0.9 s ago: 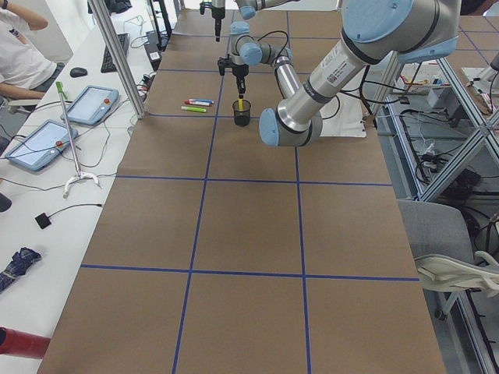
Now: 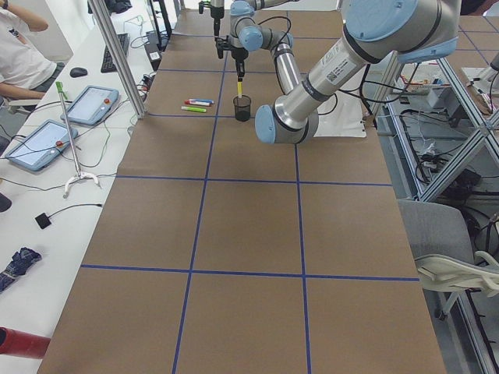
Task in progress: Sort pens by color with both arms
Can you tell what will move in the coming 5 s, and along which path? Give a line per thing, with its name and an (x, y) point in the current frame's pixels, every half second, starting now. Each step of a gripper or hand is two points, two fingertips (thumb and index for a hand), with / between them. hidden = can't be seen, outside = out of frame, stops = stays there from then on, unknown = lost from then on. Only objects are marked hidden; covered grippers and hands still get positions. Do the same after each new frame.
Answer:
yellow highlighter pen: (239, 89) (223, 85) (208, 82) (194, 95) (184, 106) (187, 110) (191, 115) (193, 117) (193, 117) (193, 117) hidden
robot's left gripper: (240, 82)/(240, 79) (226, 71)/(226, 68) (206, 77)/(206, 75) (190, 93)/(190, 90) (189, 105)/(189, 102) (190, 107)/(189, 104) (191, 107)/(191, 104) (195, 106)/(194, 93) (196, 100)/(197, 87) (194, 114)/(200, 104) (192, 147)/(201, 134)
robot's right gripper: (216, 41)/(217, 34) (216, 41)/(216, 33) (213, 39)/(214, 32) (212, 39)/(213, 31) (212, 39)/(213, 31) (212, 39)/(213, 31) (212, 39)/(213, 31) (212, 39)/(213, 31) (211, 39)/(212, 31) (205, 28)/(206, 20) (209, 21)/(210, 14)

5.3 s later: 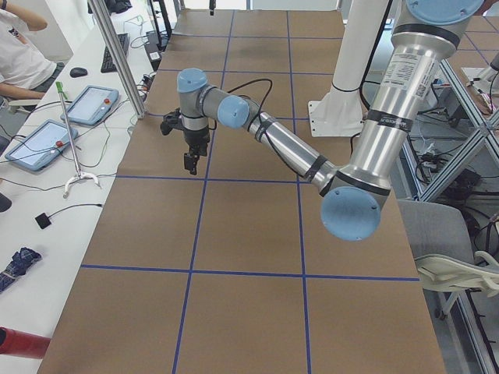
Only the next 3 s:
person's left hand: outside outside outside outside outside (13, 15)/(12, 11) (30, 26)/(33, 24)
robot's left gripper: (194, 174)/(204, 157) (202, 219)/(209, 196) (201, 234)/(211, 210) (207, 239)/(214, 215) (209, 239)/(216, 214) (207, 232)/(214, 207) (207, 232)/(215, 207)
robot's right gripper: (212, 15)/(214, 8) (221, 11)/(221, 4) (226, 8)/(227, 1) stops

